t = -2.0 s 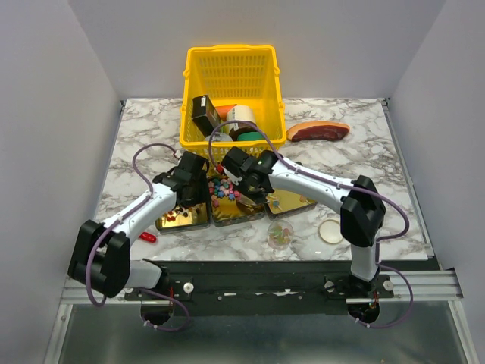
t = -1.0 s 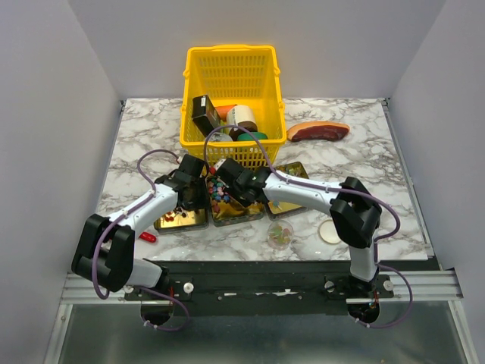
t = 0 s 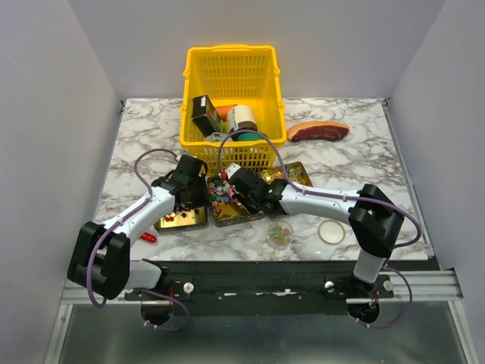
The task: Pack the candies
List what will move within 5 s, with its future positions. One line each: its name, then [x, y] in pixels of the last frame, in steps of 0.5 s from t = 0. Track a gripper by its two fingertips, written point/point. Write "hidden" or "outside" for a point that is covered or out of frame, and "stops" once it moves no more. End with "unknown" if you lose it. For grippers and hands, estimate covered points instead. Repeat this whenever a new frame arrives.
metal scoop: [234, 198] [237, 192] [240, 185] [265, 196] [290, 218] [297, 234] [299, 240] [300, 245] [274, 221] [251, 201] [243, 204]
robot's left gripper: [204, 204]/[211, 203] [202, 199]/[210, 197] [194, 189]/[205, 186] [192, 190]/[205, 187] [192, 192]/[206, 188] [192, 192]/[206, 188] [192, 192]/[206, 188] [192, 191]/[206, 187] [193, 192]/[208, 188] [179, 190]/[199, 184] [161, 193]/[184, 182]
robot's right gripper: [250, 204]/[250, 203] [252, 202]/[252, 201] [255, 197]/[256, 197] [280, 206]/[280, 205] [304, 232]/[305, 231] [310, 248]/[311, 248] [312, 253]/[313, 252] [312, 253]/[313, 253] [298, 232]/[299, 232] [263, 202]/[263, 202] [257, 203]/[257, 202]

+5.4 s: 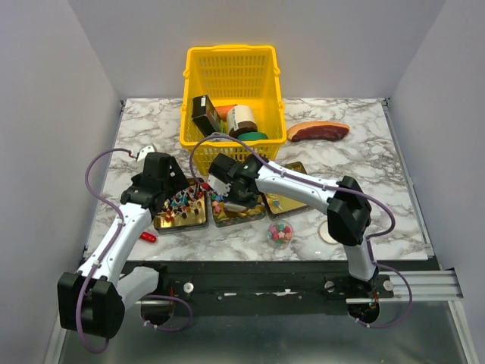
metal scoop: [237, 206] [230, 202] [229, 200] [234, 201] [240, 192] [251, 189] [277, 208] [292, 231] [295, 243] [294, 245] [294, 247]
robot's left gripper: [160, 192]/[182, 181] [160, 192]/[182, 180] [160, 192]/[182, 180] [160, 192]/[182, 180] [160, 192]/[182, 180] [160, 190]/[182, 178] [161, 190]/[183, 178] [164, 191]/[186, 180] [160, 192]/[182, 180] [137, 201]/[158, 185] [137, 205]/[157, 188]
robot's right gripper: [251, 206]/[251, 205] [245, 205]/[245, 204] [242, 203]/[242, 202] [250, 203]/[250, 202] [256, 199]/[256, 198] [269, 198]/[270, 197] [294, 221]/[294, 220] [313, 251]/[314, 250] [310, 257]/[311, 256] [310, 258]/[310, 257] [310, 262]/[311, 262]

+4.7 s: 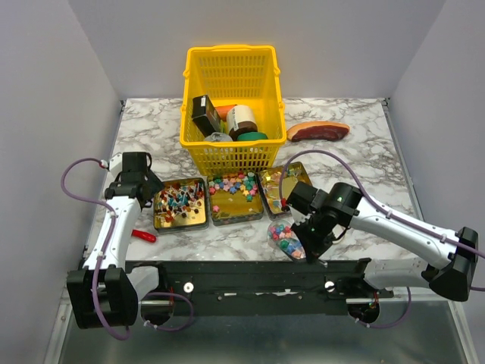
metal scoop: [294, 247] [294, 248] [294, 248] [291, 239] [283, 220] [281, 215] [282, 213] [270, 207] [252, 202] [246, 201] [239, 200]
gold tin of lollipops: [181, 205] [181, 205] [181, 205] [181, 205] [181, 205] [186, 202] [207, 199] [218, 199] [224, 199] stops
gold tin of star candies: [235, 198] [235, 198] [235, 198] [235, 198] [235, 198] [237, 198] [257, 198] [268, 196] [275, 196] stops
gold tin of gummy candies: [287, 190] [287, 190] [287, 190] [287, 190] [287, 190] [289, 190] [306, 188] [317, 186] [324, 184] stops
robot's left gripper: [134, 205]/[154, 189] [139, 203]/[158, 187] [140, 203]/[159, 186] [140, 208]/[159, 192] [149, 212]/[156, 206] [161, 209]/[164, 207] [184, 206]/[184, 206] [196, 205]/[196, 205] [193, 207]/[209, 203] [193, 185]/[214, 181] [207, 188]/[226, 187]
robot's right gripper: [310, 262]/[311, 261] [310, 258]/[311, 257] [307, 259]/[308, 259] [304, 249]/[304, 249] [294, 232]/[295, 231] [292, 228]/[293, 228] [293, 227]/[294, 226] [280, 222]/[281, 221] [265, 214]/[266, 213] [260, 214]/[261, 213] [252, 211]/[253, 210]

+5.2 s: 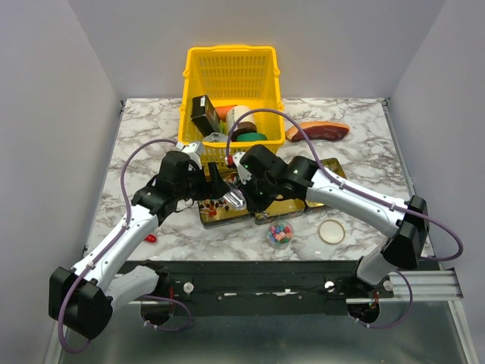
metal scoop: [237, 199] [241, 204] [247, 210] [253, 214] [258, 213] [259, 212] [260, 212] [259, 211] [251, 207] [245, 205] [240, 202]
robot's left gripper: [211, 189]/[229, 188] [216, 196]/[231, 196] [235, 203]/[238, 203] [243, 206]/[243, 206] [245, 204]/[245, 204] [247, 202]/[247, 202] [248, 204]/[248, 204] [239, 203]/[247, 204] [206, 182]/[227, 183] [179, 195]/[197, 190] [181, 206]/[195, 201]
robot's right gripper: [249, 209]/[250, 209] [249, 211]/[250, 210] [260, 217]/[261, 216] [270, 227]/[271, 225] [272, 225]/[277, 217] [278, 224]/[280, 220] [280, 227]/[280, 226] [278, 222]/[278, 221] [270, 220]/[271, 219] [256, 215]/[257, 215] [259, 208]/[260, 207]

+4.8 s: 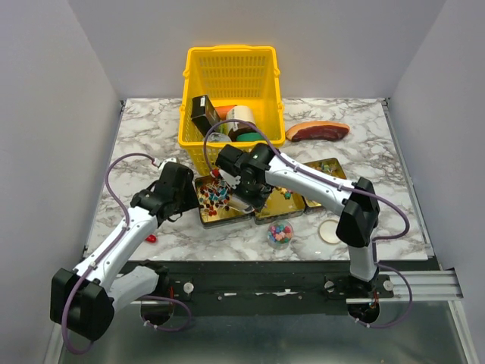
metal scoop: [242, 203] [237, 200] [233, 197] [226, 199] [224, 199] [225, 194] [225, 188] [239, 190] [265, 201] [290, 212] [291, 226]
robot's right gripper: [259, 210]/[260, 209] [259, 207]/[259, 206] [253, 202]/[253, 201] [240, 203]/[241, 202] [236, 204]/[237, 203] [240, 206]/[241, 205] [242, 201]/[243, 200] [259, 199]/[260, 198] [296, 221]/[297, 220] [306, 232]/[307, 232] [311, 249]/[312, 249]

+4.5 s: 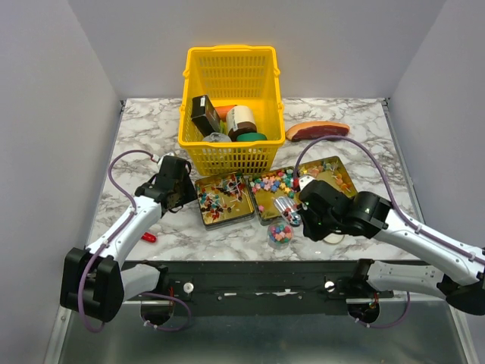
metal scoop: [289, 212] [291, 225] [293, 239] [291, 236] [281, 220] [256, 209] [231, 205] [224, 206] [221, 207] [217, 207] [215, 206]
robot's left gripper: [183, 199]/[194, 195] [183, 200]/[194, 195] [183, 200]/[195, 195] [183, 200]/[195, 195] [182, 200]/[195, 194] [179, 200]/[196, 192] [177, 202]/[189, 195] [185, 216]/[195, 210] [189, 216]/[199, 210] stops
robot's right gripper: [306, 232]/[307, 232] [311, 250]/[312, 249] [312, 258]/[313, 257] [311, 260]/[312, 260] [300, 240]/[301, 240] [274, 216]/[275, 214] [260, 201]/[260, 199] [258, 204]/[258, 203] [248, 202]/[248, 201] [236, 206]/[237, 205] [234, 207]/[235, 206]

